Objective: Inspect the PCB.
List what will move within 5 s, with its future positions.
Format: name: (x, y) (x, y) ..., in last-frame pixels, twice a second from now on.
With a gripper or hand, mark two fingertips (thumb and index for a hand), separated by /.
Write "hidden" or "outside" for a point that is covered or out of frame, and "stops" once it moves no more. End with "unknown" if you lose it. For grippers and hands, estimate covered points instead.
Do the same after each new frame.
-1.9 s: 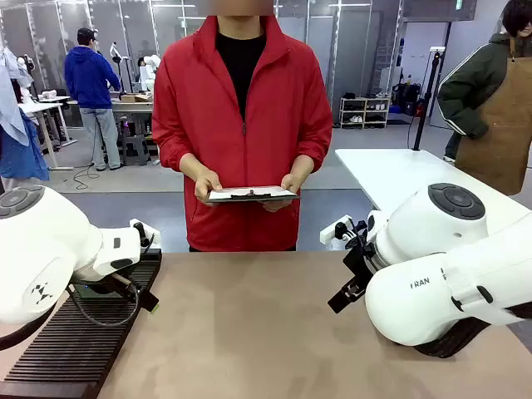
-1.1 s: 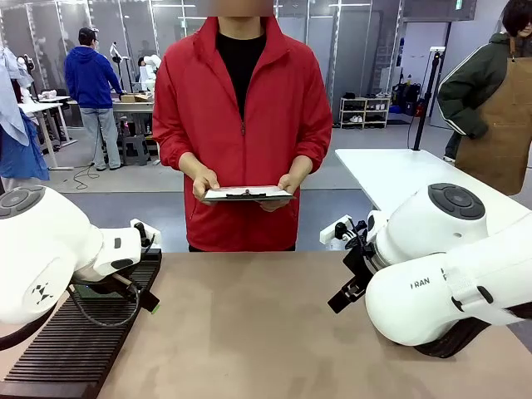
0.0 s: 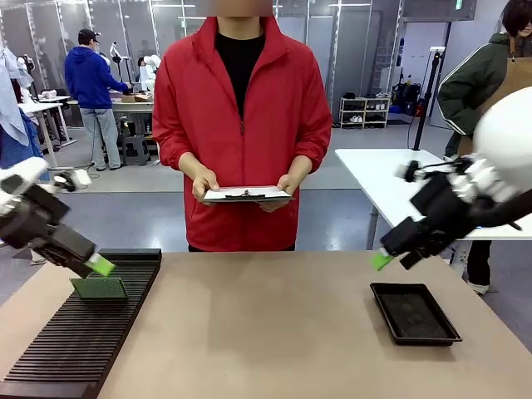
clipboard with paper: (247, 195) (246, 195) (246, 195) (247, 195) (244, 194) (240, 192) (236, 190) stops
red pen: (246, 193) (246, 194) (246, 194) (246, 193) (244, 191) (240, 188) (236, 185) stops
hand on the left: (215, 188)/(209, 204) (215, 189)/(209, 204) (215, 190)/(209, 204) (212, 191)/(212, 205) (209, 191)/(213, 204) (207, 190)/(211, 202) stops
hand on the right: (279, 188)/(260, 204) (279, 189)/(260, 204) (279, 190)/(260, 204) (280, 189)/(260, 204) (278, 187)/(258, 202) (273, 185)/(255, 199) (268, 182)/(252, 195) stops
robot's left gripper: (110, 272)/(92, 273) outside/(6, 279) outside outside outside outside (40, 264)/(15, 252) (59, 284)/(40, 264) (57, 286)/(41, 263) (52, 285)/(55, 254) (66, 285)/(71, 254)
robot's right gripper: (403, 266)/(375, 265) (474, 283)/(471, 256) outside outside stops

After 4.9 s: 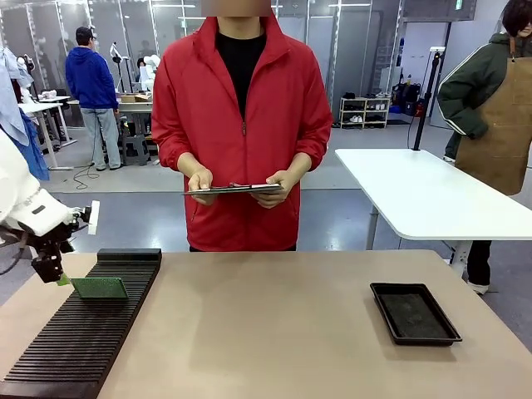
green circuit board: (99, 288) (99, 288) (99, 288) (99, 287) (100, 287) (92, 270) (94, 254) (110, 244) (112, 242) (133, 215) (149, 196)
robot's left gripper: (62, 283)/(68, 252) (73, 294)/(79, 263) (78, 290)/(80, 280) (82, 290)/(82, 289) (80, 290)/(81, 289) (74, 275)/(75, 274) (74, 273)/(74, 273) (104, 256)/(104, 257) (103, 259)/(103, 259) (135, 222)/(135, 223) (147, 202)/(147, 204)

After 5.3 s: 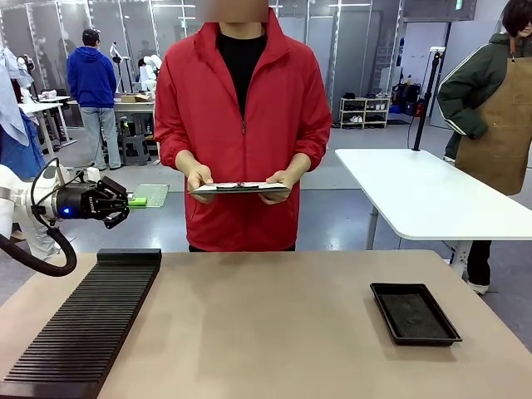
green circuit board: (149, 196) (149, 196) (149, 196) (149, 196) (149, 196) (150, 196) (153, 194) (161, 189) (174, 176) (201, 151) (240, 129)
clipboard with paper: (239, 188) (240, 187) (244, 187) (249, 185) (257, 180) (261, 175) (262, 182) (264, 188) (266, 189) (266, 187) (267, 184)
red pen: (240, 185) (241, 184) (244, 184) (249, 181) (257, 175) (258, 170) (260, 178) (263, 186) (265, 189) (265, 186) (267, 182)
hand on the left: (209, 182)/(208, 198) (204, 180)/(204, 198) (180, 179)/(187, 197) (152, 182)/(159, 195) (145, 185)/(136, 186) (145, 185)/(134, 188) (149, 184)/(137, 186) (159, 180)/(147, 181) (172, 167)/(160, 171) (196, 148)/(186, 155) (228, 133)/(223, 141)
hand on the right: (268, 180)/(258, 195) (268, 180)/(259, 195) (271, 180)/(263, 195) (277, 179)/(271, 194) (286, 175)/(280, 190) (283, 170)/(276, 184) (284, 174)/(278, 190) (288, 178)/(284, 195) (291, 179)/(288, 197) stops
robot's left gripper: (147, 203)/(147, 204) (147, 203)/(147, 204) (147, 203)/(147, 204) (147, 203)/(147, 204) (147, 203)/(147, 204) (147, 203)/(147, 204) (144, 193)/(146, 213) (143, 191)/(145, 214) (139, 185)/(142, 217) stops

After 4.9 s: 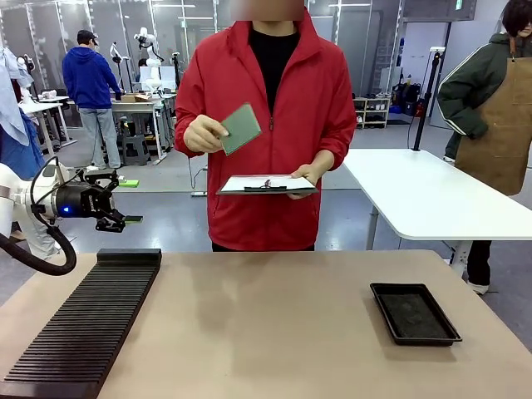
green circuit board: (239, 129) (244, 128) (249, 126) (255, 126) (266, 130) (275, 139) (277, 148) (284, 156) (305, 186) (304, 189) (315, 189)
clipboard with paper: (267, 185) (265, 181) (264, 177) (264, 175) (271, 177) (275, 180) (282, 187) (280, 192) (276, 197) (275, 197) (284, 198)
red pen: (267, 183) (265, 179) (264, 175) (264, 172) (271, 175) (275, 180) (281, 186) (278, 191) (274, 196) hidden hidden
hand on the left: (227, 134)/(222, 141) (231, 130)/(226, 138) (236, 126)/(231, 134) (242, 123)/(236, 132) (251, 126)/(247, 136) (258, 133)/(258, 140) (260, 146)/(264, 152) (267, 156)/(273, 164) (292, 181)/(287, 193) (291, 183)/(285, 197) (302, 185)/(297, 197)
hand on the right: (293, 175)/(288, 195) (292, 173)/(286, 191) (291, 171)/(284, 187) (292, 169)/(284, 184) (296, 170)/(289, 187) (301, 172)/(296, 191) (303, 177)/(298, 197) (297, 179)/(293, 201) (295, 178)/(290, 200) (295, 180)/(288, 205) (308, 183)/(299, 208)
robot's left gripper: (139, 186)/(142, 217) (122, 181)/(126, 214) outside outside outside stops
robot's right gripper: outside outside outside outside outside outside outside outside outside (510, 272)/(511, 222) (416, 223)/(409, 171)

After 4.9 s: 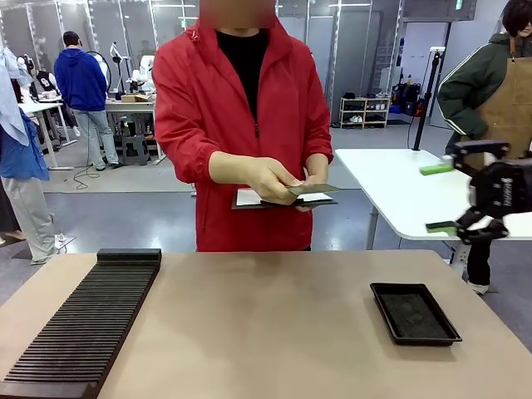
green circuit board: (313, 189) (320, 191) (323, 194) stops
clipboard with paper: (283, 198) (291, 199) (293, 199) (293, 199) (294, 198) (298, 199) (298, 199) (297, 200) (295, 201) (293, 205) (289, 205)
hand on the left: (300, 185)/(295, 197) (309, 187)/(303, 199) (311, 188)/(305, 200) (310, 188)/(304, 200) (309, 186)/(306, 198) (310, 190)/(306, 201) (310, 190)/(306, 201) (311, 188)/(306, 201) (313, 185)/(305, 201) (299, 170)/(314, 218) (286, 177)/(301, 215)
hand on the right: (306, 183)/(297, 208) (314, 186)/(306, 210) (318, 187)/(309, 210) (318, 186)/(310, 211) (322, 185)/(311, 211) (324, 186)/(314, 211) (324, 186)/(314, 212) (323, 186)/(313, 213) (320, 186)/(310, 214) (314, 187)/(307, 212) (309, 188)/(303, 211)
robot's right gripper: (432, 229)/(425, 176) (365, 219)/(357, 170) (323, 213)/(319, 167) (308, 203)/(307, 172) (309, 192)/(309, 187) (309, 195)/(309, 193) stops

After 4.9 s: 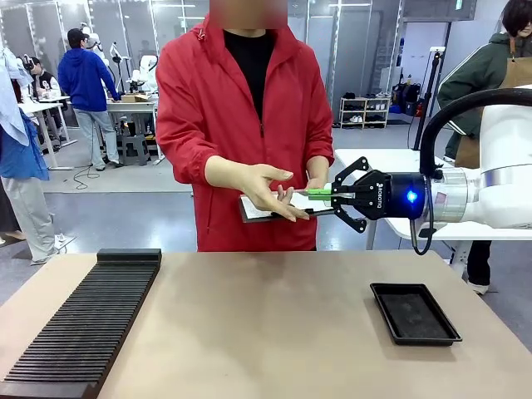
green circuit board: (327, 195) (327, 195) (358, 208) (389, 222) (406, 245) (412, 273) (415, 293) (411, 300) (407, 308) (409, 310) (411, 313)
clipboard with paper: (288, 205) (291, 204) (286, 202) (282, 199) (278, 198) (274, 198) (270, 198) (266, 197) (263, 196) (271, 199) (279, 201)
red pen: hidden (288, 205) (282, 192) (276, 179) (273, 173) (271, 172) (266, 171) (256, 169) (246, 167) (239, 166) (233, 166)
hand on the left: (293, 175)/(308, 217) (260, 189)/(271, 208) (266, 180)/(272, 194) (271, 171)/(272, 181) (273, 168)/(272, 175) (272, 167)/(271, 175) (267, 166)/(267, 173) (257, 163)/(256, 171) (248, 160)/(246, 168) (240, 159)/(239, 167) (232, 158)/(232, 167)
hand on the right: (308, 188)/(303, 211) (312, 188)/(305, 210) (310, 187)/(305, 209) (308, 186)/(305, 207) (304, 187)/(302, 207) (299, 187)/(297, 208) (295, 188)/(291, 208) (289, 187)/(284, 207) (283, 186)/(278, 205) (289, 186)/(284, 206) (295, 186)/(291, 207)
robot's right gripper: (309, 195)/(309, 193) (309, 195)/(309, 193) (315, 195)/(315, 194) (375, 213)/(375, 211) (400, 256)/(400, 255) (410, 290)/(410, 289) (404, 306)/(403, 305) (403, 313)/(401, 310) (415, 318)/(394, 298) (423, 312)/(398, 293) (440, 297)/(410, 276)

